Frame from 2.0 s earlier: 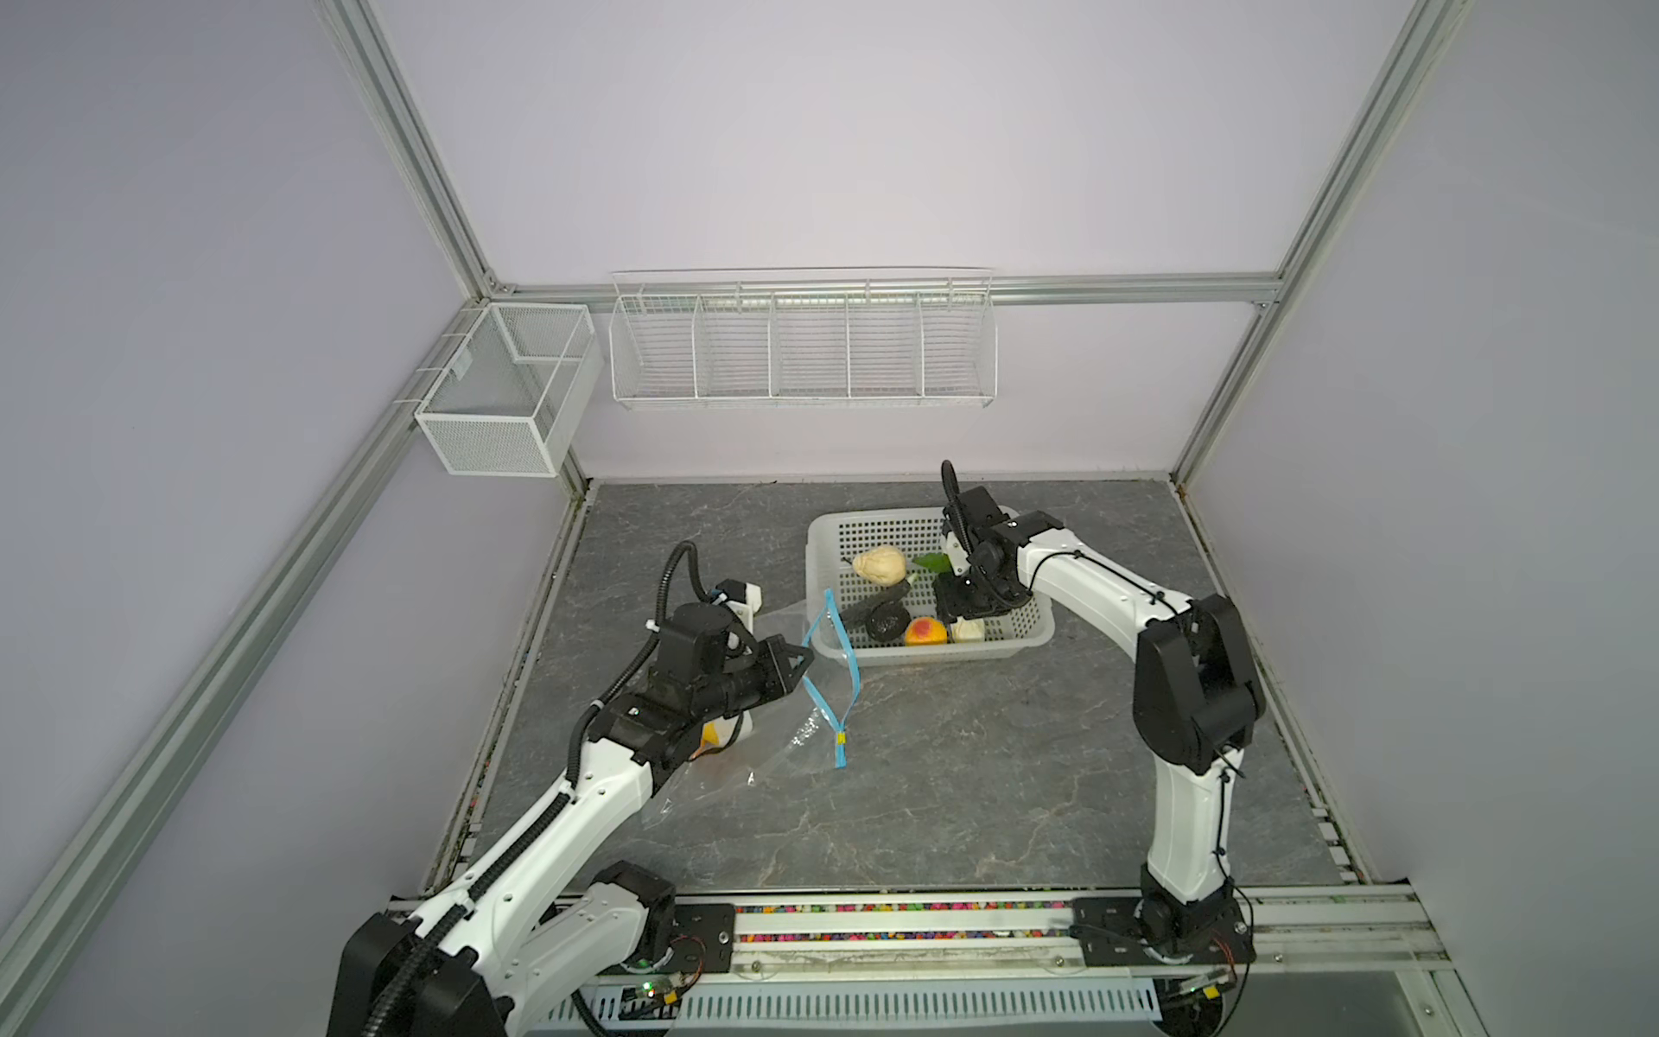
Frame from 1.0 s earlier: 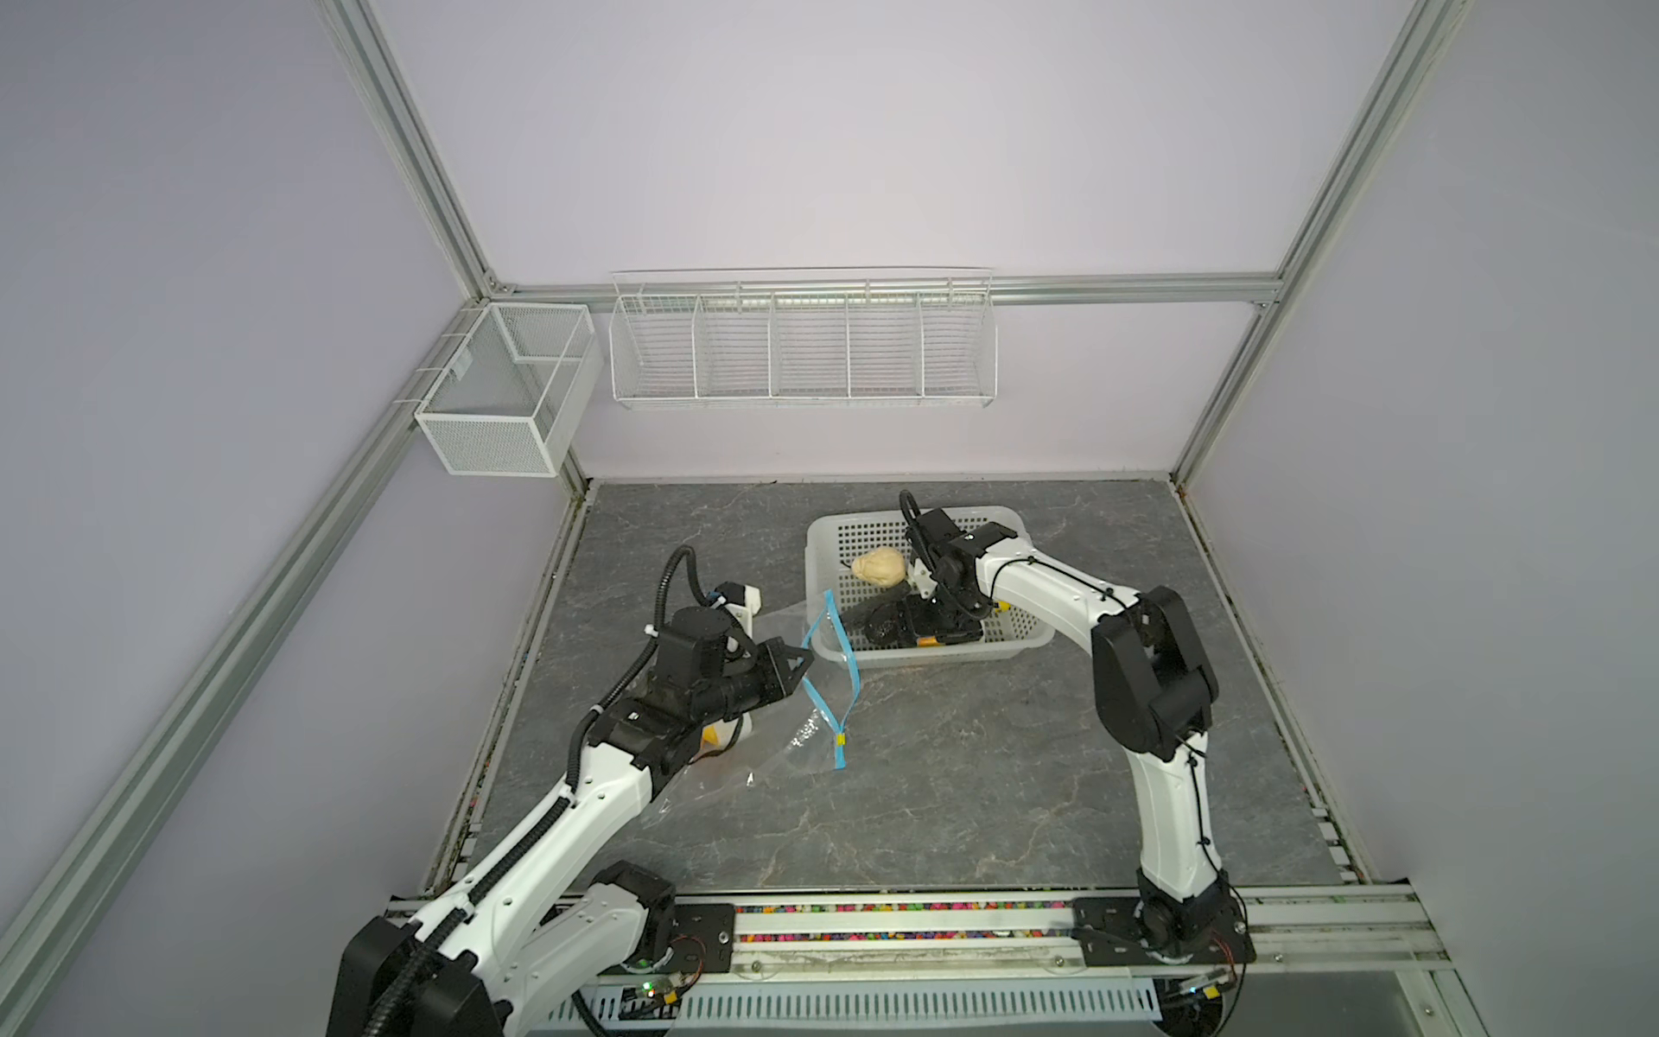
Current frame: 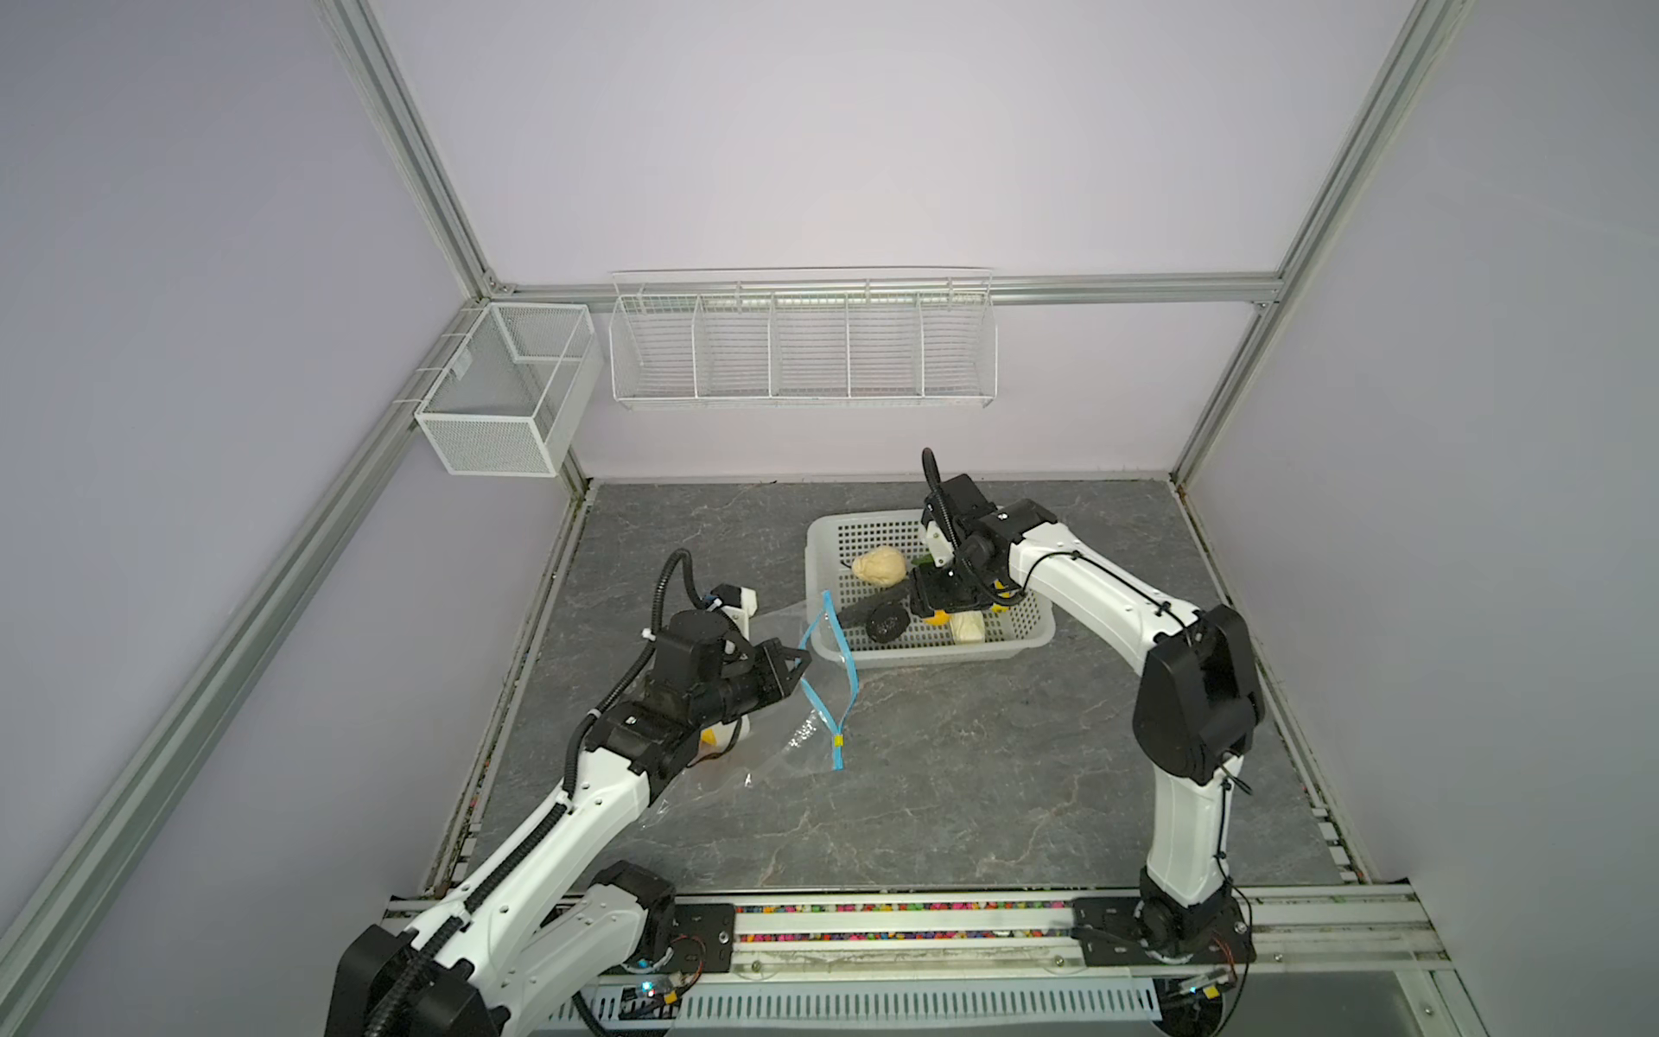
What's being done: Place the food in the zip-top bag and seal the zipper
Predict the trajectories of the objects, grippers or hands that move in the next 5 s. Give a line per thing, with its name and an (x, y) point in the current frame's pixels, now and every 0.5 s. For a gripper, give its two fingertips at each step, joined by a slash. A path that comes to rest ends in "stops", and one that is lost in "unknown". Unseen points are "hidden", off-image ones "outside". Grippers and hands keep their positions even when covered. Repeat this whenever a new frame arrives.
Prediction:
yellow-orange round fruit: (938, 609) (887, 626) (855, 642) (836, 658) (767, 716) stops
right gripper: (923, 601)/(936, 617) (871, 616)/(884, 643) (841, 632)/(854, 662) (825, 648)/(838, 676) (819, 646)/(829, 684) (832, 640)/(845, 671) (873, 599)/(881, 630) (879, 577)/(889, 606) (874, 554)/(884, 585) (857, 550)/(867, 581) (851, 552)/(861, 576)

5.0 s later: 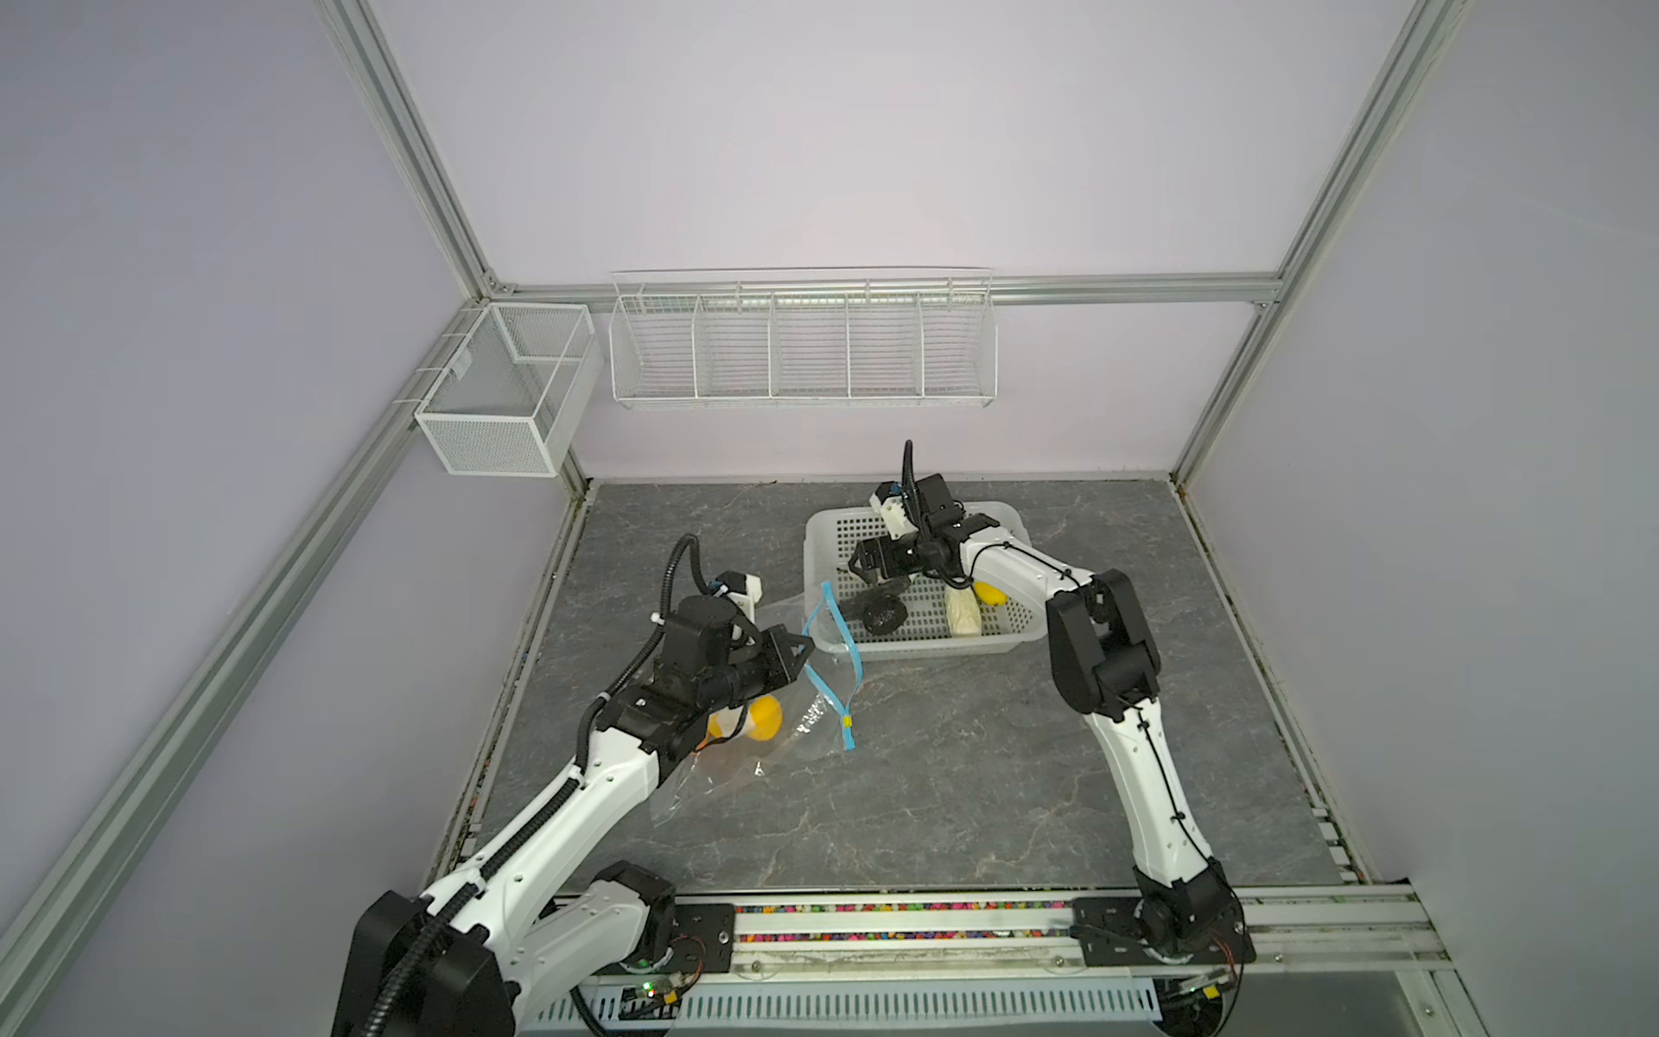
yellow-orange round fruit: (762, 716) (762, 716) (762, 716) (762, 716) (767, 710) (773, 710) (777, 710) (780, 710) (772, 721) (739, 743) (722, 751)
beige potato: (874, 560) (874, 560) (879, 555) (902, 547) (905, 607) (868, 630) (847, 638) (843, 638) (813, 701) (779, 717) (764, 722)
right gripper: (850, 552)/(861, 576) (853, 552)/(861, 573) (858, 547)/(866, 568) (881, 539)/(892, 563) (889, 599)/(902, 627) (850, 622)/(863, 649) (829, 628)/(842, 654) (825, 627)/(838, 655) (828, 620)/(845, 656) (862, 611)/(876, 648) (871, 582)/(881, 617)

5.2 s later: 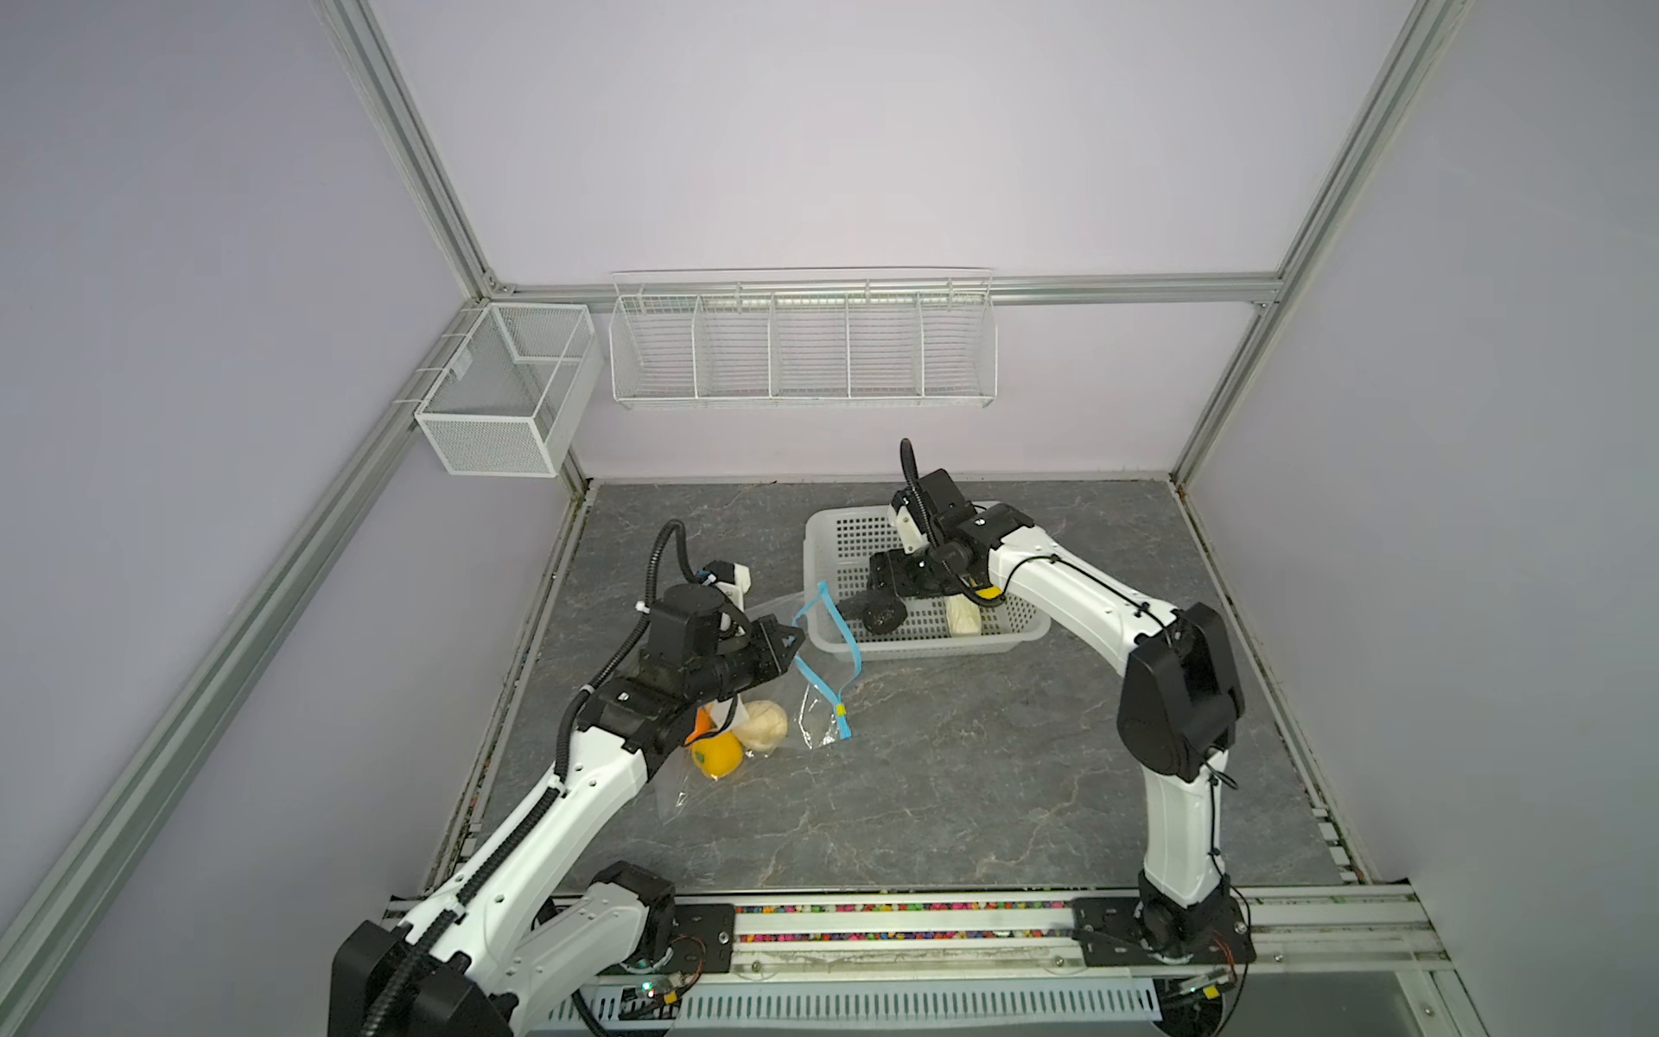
dark round avocado: (884, 614) (884, 614) (879, 614) (877, 610) (879, 605) (888, 597) (898, 584) (904, 574) (890, 584) (849, 624) (837, 640)
right gripper: (871, 565)/(879, 599) (863, 581)/(876, 614) (855, 596)/(876, 627) (857, 596)/(875, 623) (861, 591)/(876, 618) (873, 582)/(886, 610) (883, 569)/(896, 597) (892, 558)/(902, 590) (886, 569)/(894, 603) (851, 608)/(862, 645) (837, 625)/(850, 661)

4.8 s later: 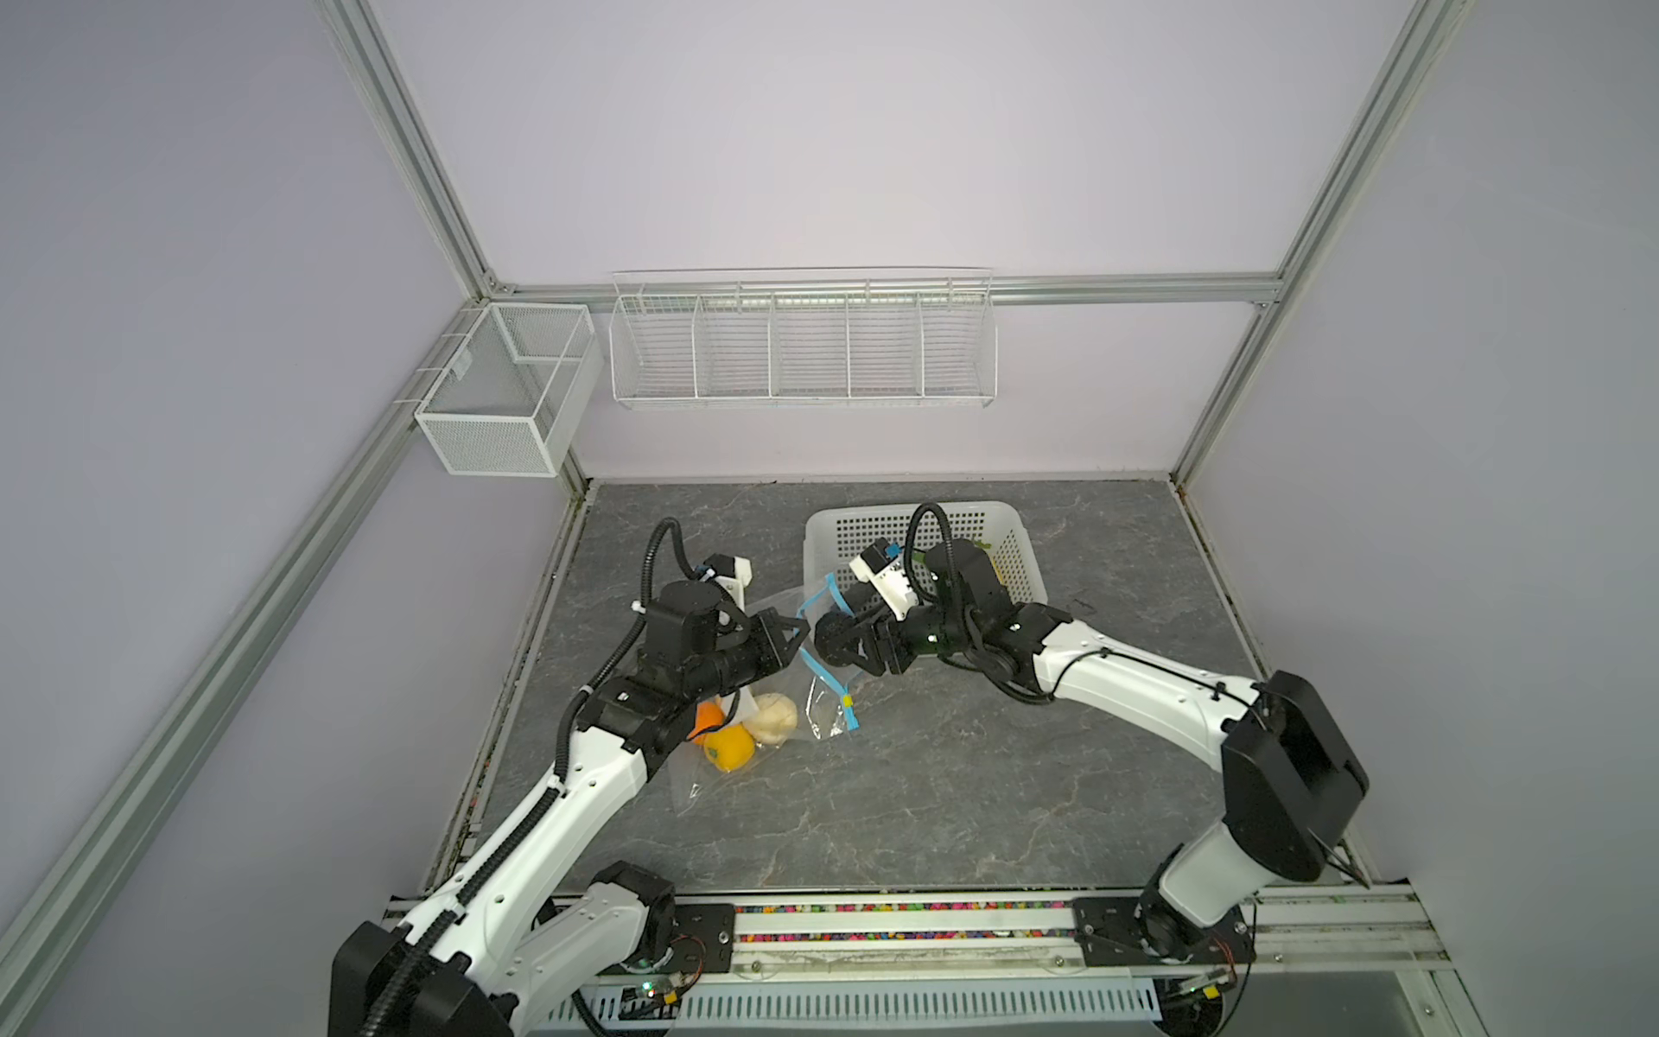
white radish with green leaves: hidden hidden hidden (957, 596) (957, 596) (957, 596) (957, 596) (954, 596) (953, 595) (950, 584) (942, 562)
right gripper: (837, 622)/(850, 658) (837, 630)/(850, 666) (827, 643)/(853, 674) (913, 584)/(934, 616) (955, 571)/(970, 601) (944, 585)/(972, 597) (939, 598)/(974, 599) (936, 601)/(972, 599) (938, 597)/(969, 597) (934, 583)/(962, 586) (927, 555)/(951, 571)

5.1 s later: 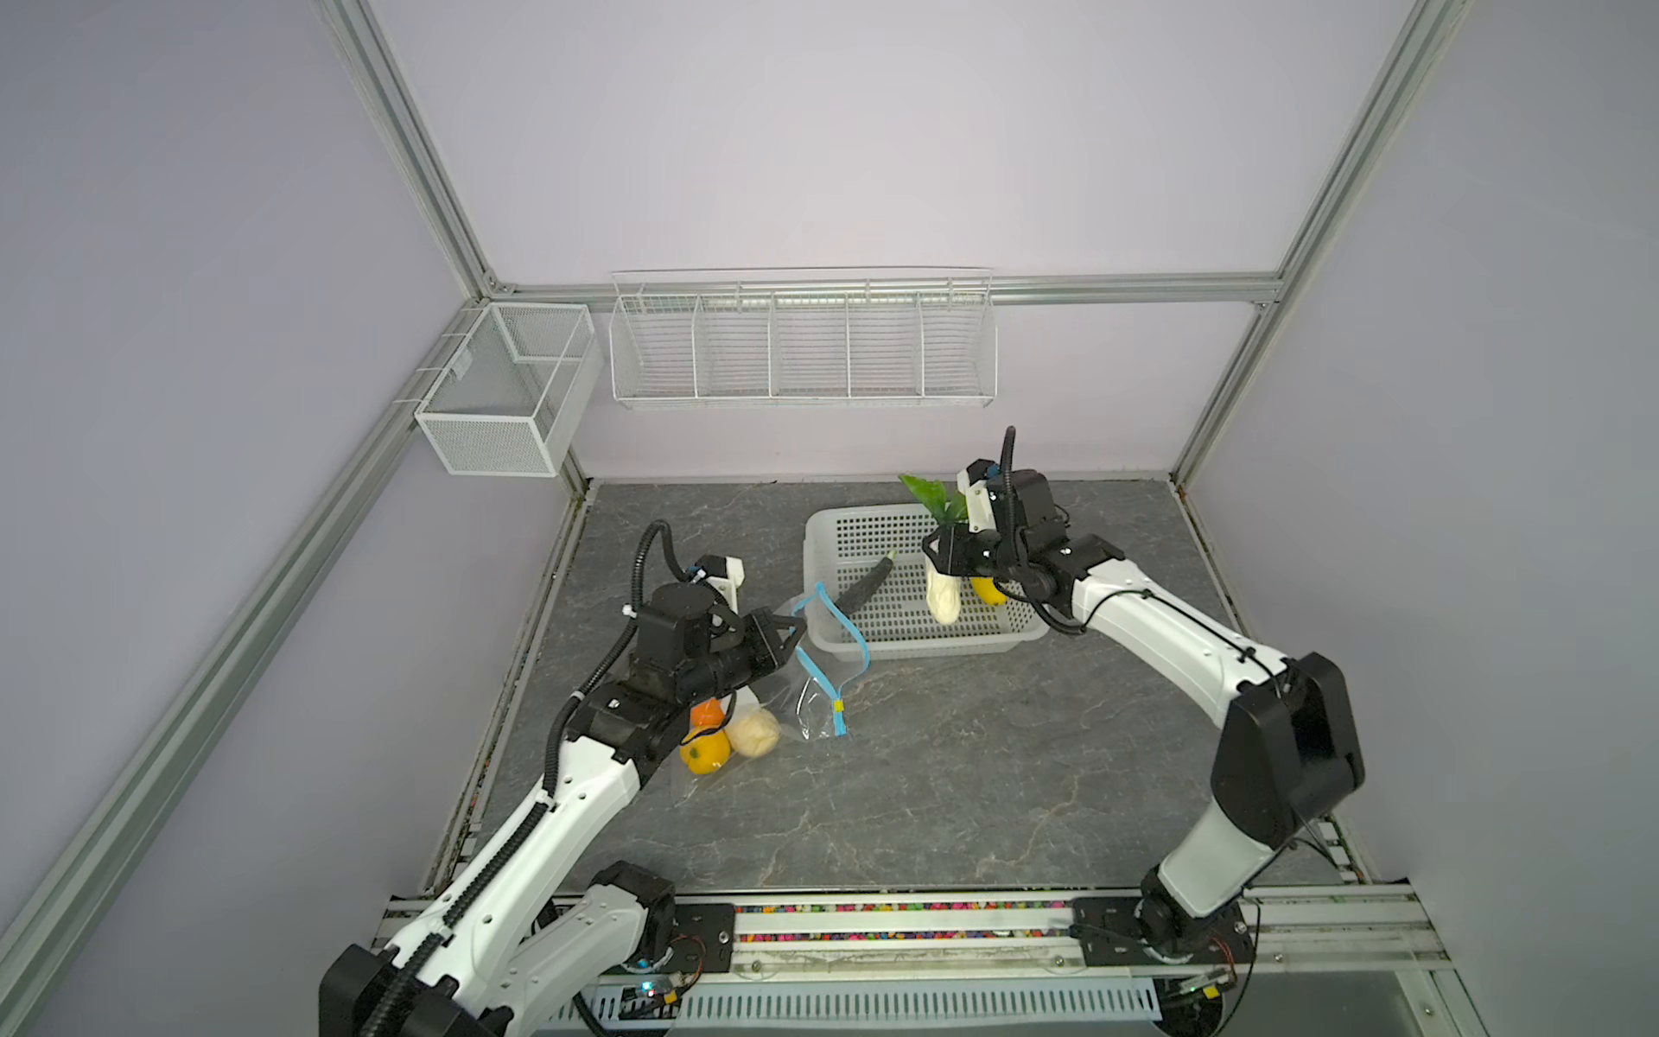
white radish with green leaves: (941, 557) (903, 564) (865, 571) (836, 586) (824, 614) (822, 651) (824, 659) stops
right gripper: (925, 550)/(949, 568) (887, 568)/(910, 586) (850, 586)/(871, 604) (821, 606)/(842, 623) (808, 625)/(833, 641) (804, 627)/(837, 647) (822, 617)/(847, 638) (844, 604)/(859, 625) (859, 596)/(866, 615) stops

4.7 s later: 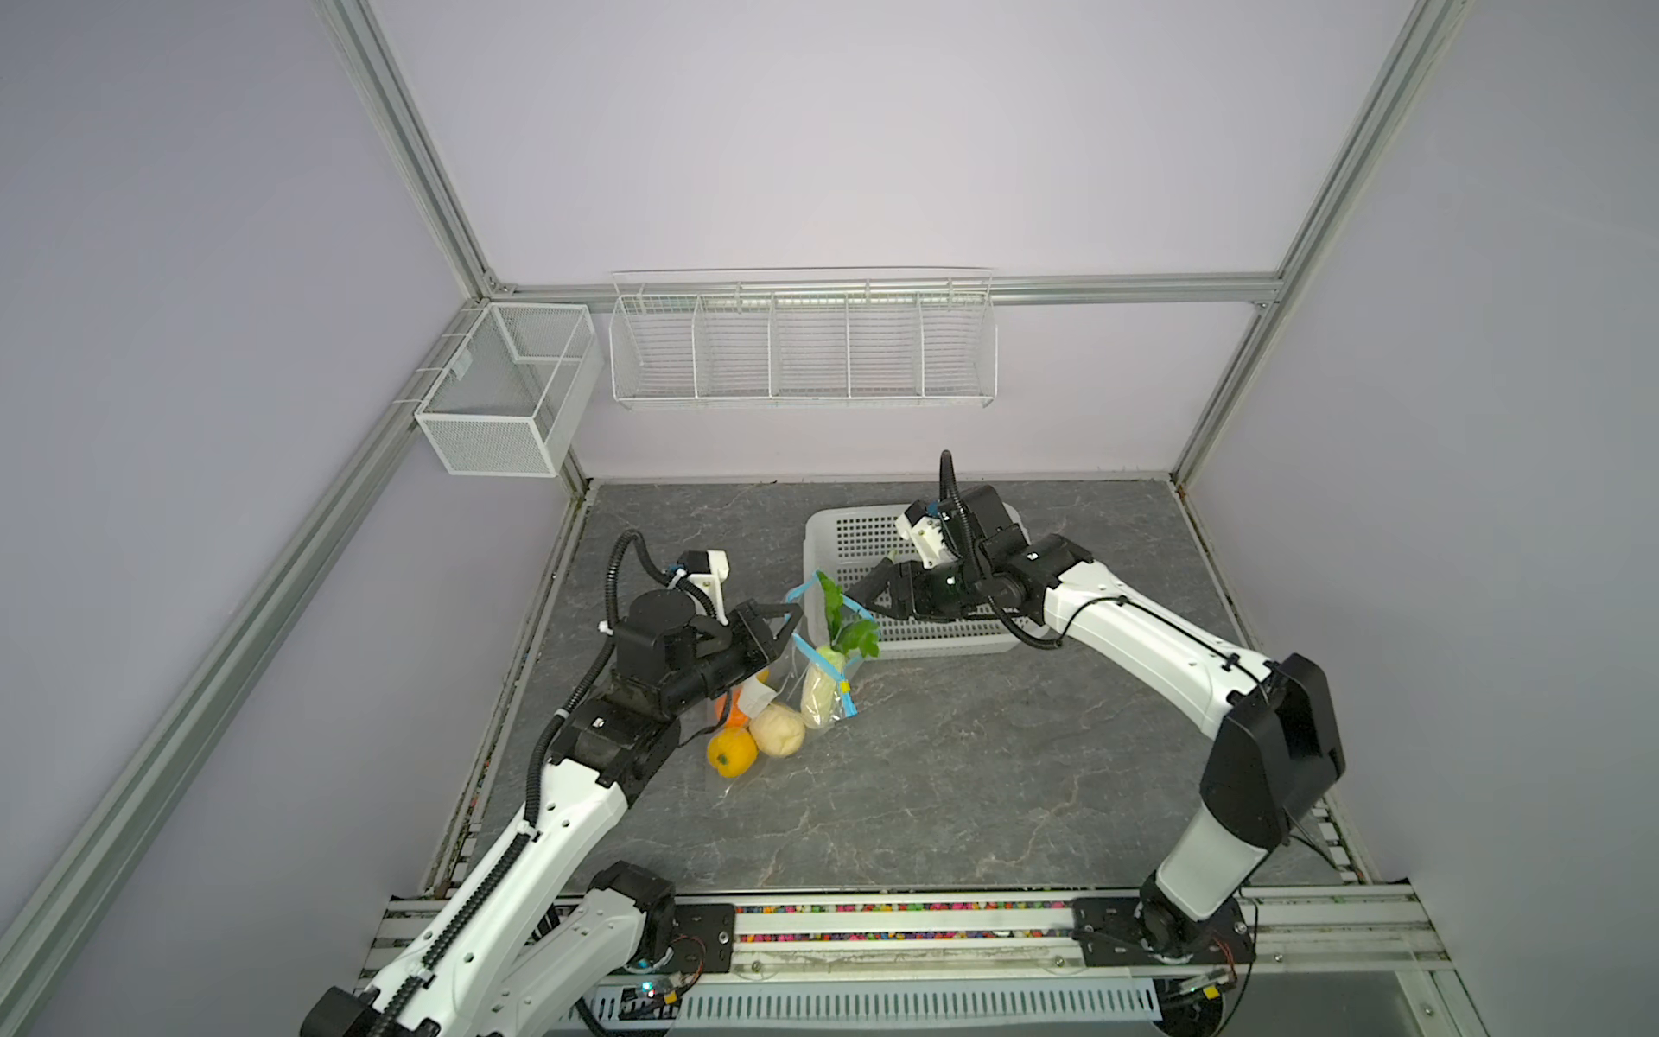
clear zip-top bag with blue zipper: (775, 682) (775, 682) (771, 675) (775, 660) (762, 652) (723, 653) (752, 680) stops
yellow-orange round fruit: (731, 752) (731, 752) (725, 746) (735, 738) (723, 733) (664, 729) (700, 767) stops
beige potato: (778, 731) (778, 731) (772, 725) (779, 716) (767, 710) (712, 707) (744, 739) stops
white radish with green leaves: (829, 664) (829, 664) (823, 656) (809, 646) (781, 646) (744, 655) (781, 682) stops
orange carrot-like food: (728, 710) (728, 710) (724, 706) (740, 698) (728, 696) (655, 699) (685, 723) stops
left gripper: (801, 607)/(798, 612) (801, 607)/(798, 612) (795, 599)/(792, 605) (782, 587)/(779, 593) (759, 581)/(756, 587) (729, 578)/(726, 585) (774, 610)/(771, 615) (796, 617)/(794, 622) stops
right gripper: (861, 594)/(868, 609) (859, 607)/(865, 618) (854, 610)/(860, 617) (832, 603)/(836, 609) (806, 602)/(809, 608) (797, 605)/(800, 610) (819, 613)/(825, 622) (892, 553)/(903, 576) (934, 560)/(950, 581) (959, 572)/(985, 583) (966, 583)/(1000, 583)

